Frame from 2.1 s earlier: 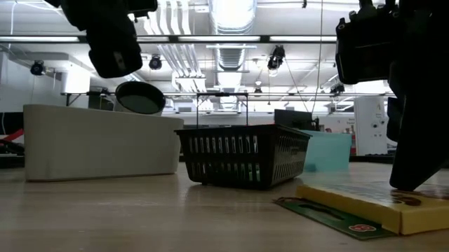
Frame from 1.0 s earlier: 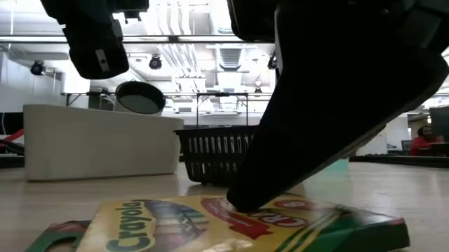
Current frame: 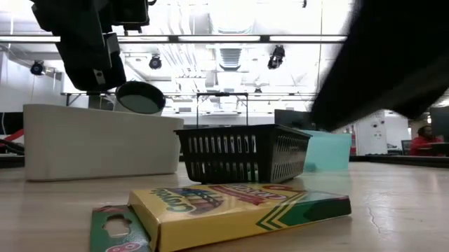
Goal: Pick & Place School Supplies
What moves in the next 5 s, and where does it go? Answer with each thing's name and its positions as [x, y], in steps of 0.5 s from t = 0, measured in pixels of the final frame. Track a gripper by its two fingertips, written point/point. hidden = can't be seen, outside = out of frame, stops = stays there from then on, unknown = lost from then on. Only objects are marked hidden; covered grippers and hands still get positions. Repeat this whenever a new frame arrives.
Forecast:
yellow Crayola crayon box: [223, 214] [223, 214] [223, 214] [223, 214] [212, 210] [204, 207] [198, 205] stops
left gripper: [98, 6]/[116, 48] [102, 5]/[119, 48] [102, 7]/[119, 50] [102, 7]/[120, 50] [102, 7]/[120, 50] [102, 7]/[120, 50] [106, 9]/[118, 51] [130, 20]/[133, 43] [142, 3]/[144, 11] [153, 55]/[150, 70] [164, 111]/[156, 137]
right gripper: [316, 122]/[323, 127] [327, 150]/[335, 156] [379, 218]/[387, 220] [380, 223]/[389, 225] [326, 209]/[332, 209] [307, 199]/[312, 199] [266, 157]/[271, 161] [252, 135]/[258, 140] [257, 144]/[263, 149] [252, 141]/[259, 146] [250, 140]/[256, 145]

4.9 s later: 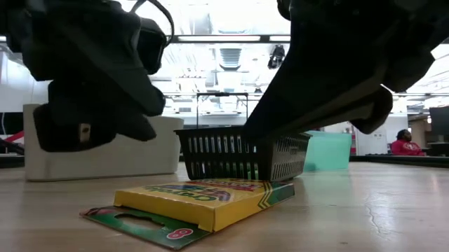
yellow Crayola crayon box: [196, 205] [196, 205] [196, 205] [196, 205] [194, 203] [187, 205] [187, 205] [186, 205] [185, 205] [179, 201] [175, 194]
left gripper: [162, 109]/[154, 136] [173, 118]/[166, 141] [178, 115]/[173, 139] [182, 117]/[176, 139] [183, 117]/[176, 140] [185, 122]/[177, 144] [188, 138]/[178, 158] [182, 150]/[172, 171] [172, 157]/[163, 177] [169, 162]/[161, 179] [172, 158]/[165, 175]
right gripper: [247, 135]/[253, 140] [262, 158]/[268, 164] [263, 173]/[269, 177] [263, 184]/[270, 186] [269, 191]/[276, 194] [283, 208]/[290, 209] [270, 203]/[277, 204] [261, 189]/[268, 192] [243, 173]/[249, 177] [235, 182]/[242, 186] [233, 195]/[241, 199]

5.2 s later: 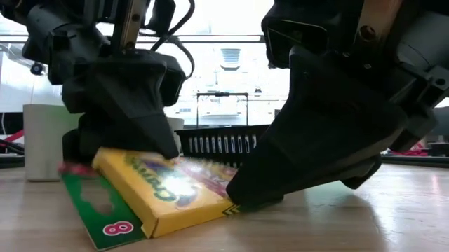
yellow Crayola crayon box: [175, 192] [173, 183] [174, 181] [181, 171] [188, 161] [228, 72] [257, 6] [242, 35] [257, 76] [269, 110] [276, 130]
left gripper: [175, 155]/[167, 172] [182, 141]/[175, 158] [185, 136]/[178, 151] [190, 126]/[183, 141] [194, 116]/[187, 132] outside outside [235, 24]/[229, 31] [255, 64]/[248, 70] [268, 100]/[262, 105] [276, 123]/[269, 127]
right gripper: [232, 197]/[241, 200] [237, 212]/[246, 213] [237, 212]/[246, 213] [304, 201]/[312, 206] [370, 190]/[379, 198] [367, 178]/[375, 185] [365, 168]/[372, 175] [368, 169]/[375, 177] [370, 172]/[377, 180] [372, 174]/[379, 182] [374, 178]/[381, 186]

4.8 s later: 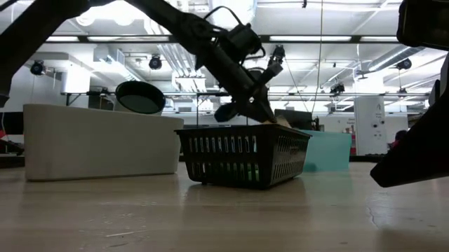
left gripper: [276, 122]/[269, 127] [276, 124]/[269, 127] [276, 120]/[267, 126] [275, 92]/[267, 101] outside outside outside outside [133, 13]/[134, 26] [124, 45]/[124, 56] [114, 72]/[115, 81]
right gripper: [373, 176]/[380, 183] [375, 182]/[382, 189] [378, 188]/[385, 196] [378, 188]/[385, 196] [376, 177]/[383, 184] [362, 126]/[368, 132] [309, 3]/[312, 7] outside [318, 1]/[320, 4] [319, 29]/[321, 32] [324, 56]/[325, 60]

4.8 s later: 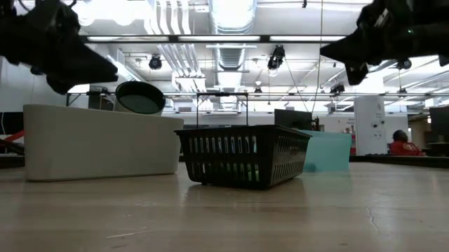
left gripper: [117, 69]/[117, 78] [110, 77]/[112, 86] [105, 83]/[108, 91] stops
right gripper: [320, 50]/[321, 53] [329, 66]/[331, 70] [337, 83]/[338, 86] [337, 87]/[338, 91] stops

